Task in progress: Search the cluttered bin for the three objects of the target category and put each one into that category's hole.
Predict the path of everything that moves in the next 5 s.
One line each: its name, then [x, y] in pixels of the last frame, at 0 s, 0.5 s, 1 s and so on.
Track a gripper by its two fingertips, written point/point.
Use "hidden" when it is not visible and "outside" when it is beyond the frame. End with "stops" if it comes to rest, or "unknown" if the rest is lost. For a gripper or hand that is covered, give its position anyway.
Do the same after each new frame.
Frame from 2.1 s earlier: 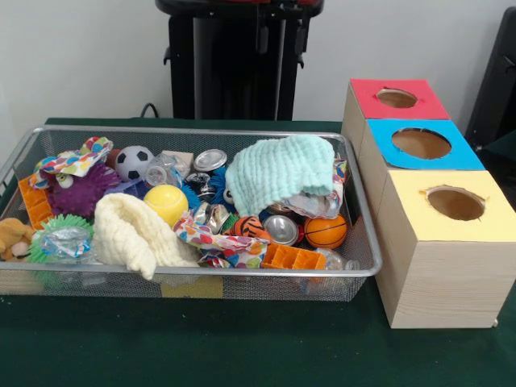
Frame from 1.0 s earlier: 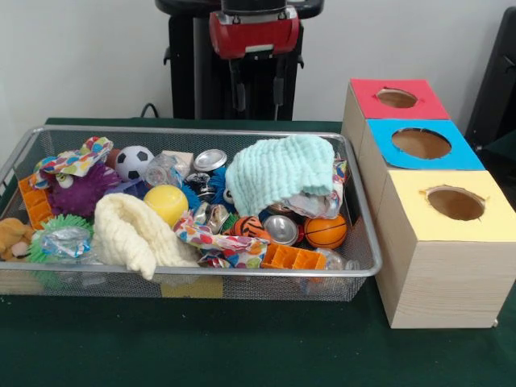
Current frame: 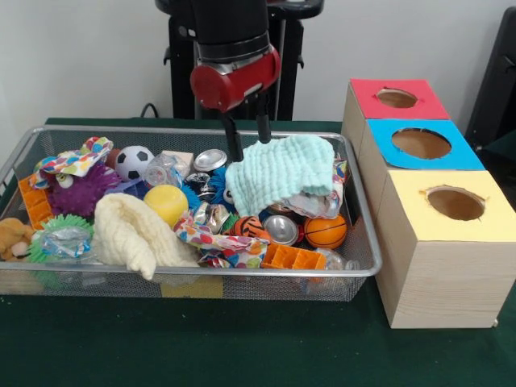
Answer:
gripper: [262, 147]/[243, 161] [223, 157]/[207, 173] [200, 179]/[182, 196] [194, 206]/[176, 225] [197, 210]/[179, 229] [195, 213]/[176, 232] [186, 219]/[166, 238] [181, 217]/[162, 238] [197, 214]/[180, 236] [219, 206]/[204, 228] [216, 209]/[202, 231]

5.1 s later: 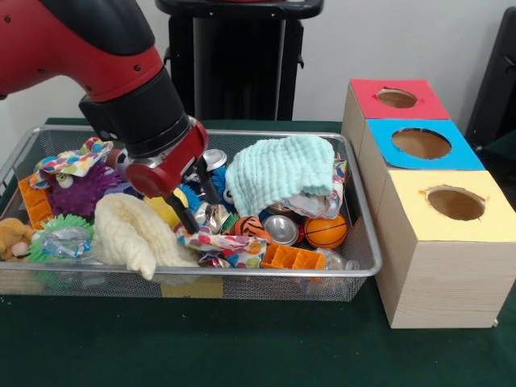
gripper: [218, 208]/[203, 230] [214, 212]/[200, 233] [216, 216]/[202, 237] [212, 224]/[196, 245] [212, 224]/[195, 245] [212, 225]/[196, 246] [216, 225]/[200, 246] [224, 225]/[210, 247] stops

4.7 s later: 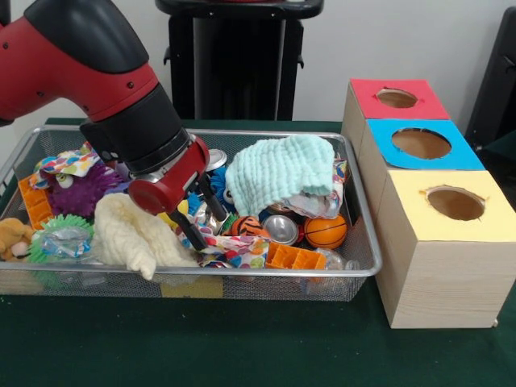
polka-dot crumpled wrapping paper: [225, 247] [224, 247] [223, 247] [223, 246] [223, 246] [223, 247] [223, 246] [211, 241] [175, 193] [161, 150] [175, 105]
orange tiger-striped toy: [248, 232] [248, 232] [248, 232] [248, 232] [248, 232] [249, 231] [250, 230] [255, 232] [248, 246] [244, 252] [244, 252]
gripper: [222, 227]/[209, 248] [220, 228]/[207, 250] [213, 234]/[201, 254] [211, 235]/[199, 255] [211, 235]/[199, 255] [205, 245]/[205, 245] [205, 245]/[205, 245] [181, 228]/[181, 228] [138, 170]/[138, 170] [126, 125]/[126, 125] [148, 77]/[148, 77]

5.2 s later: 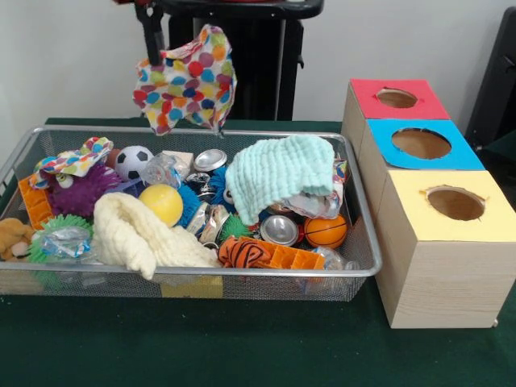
polka-dot crumpled wrapping paper: [187, 81] [245, 52] [345, 39] [451, 54] [465, 85] [432, 123] [422, 121] [444, 81] [481, 17] [482, 2] [495, 36]
gripper: [156, 68]/[156, 68] [221, 27]/[221, 27] [327, 8]/[327, 8] [444, 19]/[444, 19] [457, 46]/[457, 46] [404, 90]/[404, 90] [390, 88]/[390, 88] [436, 51]/[436, 51] outside outside outside

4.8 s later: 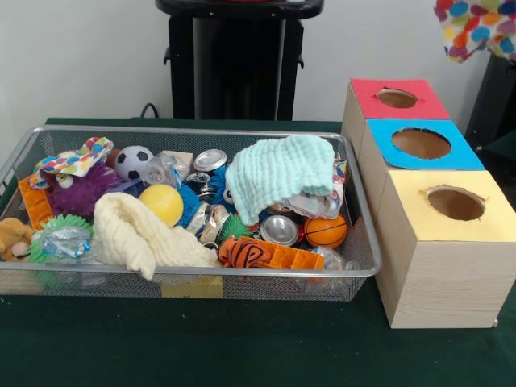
polka-dot crumpled wrapping paper: [492, 15] [502, 85] [490, 126] [488, 148] [497, 161] [496, 166] [498, 166] [509, 163] [508, 159] [505, 160] [497, 167]
gripper: outside [500, 51]/[500, 51] [474, 94]/[474, 94] [458, 109]/[458, 109] [482, 144]/[482, 144] [475, 163]/[475, 163] [482, 156]/[482, 156] outside outside [512, 121]/[512, 121] [492, 129]/[492, 129]

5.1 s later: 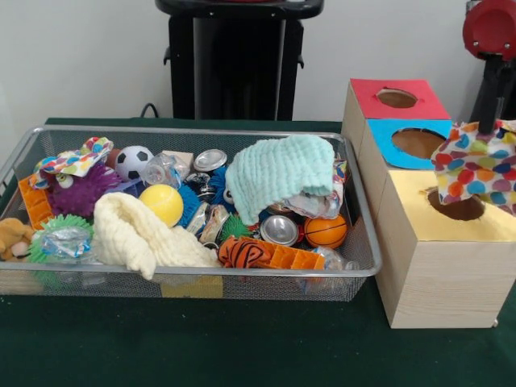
polka-dot crumpled wrapping paper: [496, 168] [492, 177] [495, 185] [495, 191] [496, 195] [493, 195] [491, 195] [488, 194] [487, 197] [476, 207] [463, 220]
gripper: [486, 135]/[486, 135] [469, 154]/[469, 154] [465, 170]/[465, 170] [470, 182]/[470, 182] [471, 191]/[471, 191] [465, 194]/[465, 194] [460, 194]/[460, 194] [460, 196]/[460, 196] [452, 199]/[452, 199] [414, 219]/[414, 219] [417, 219]/[417, 219]

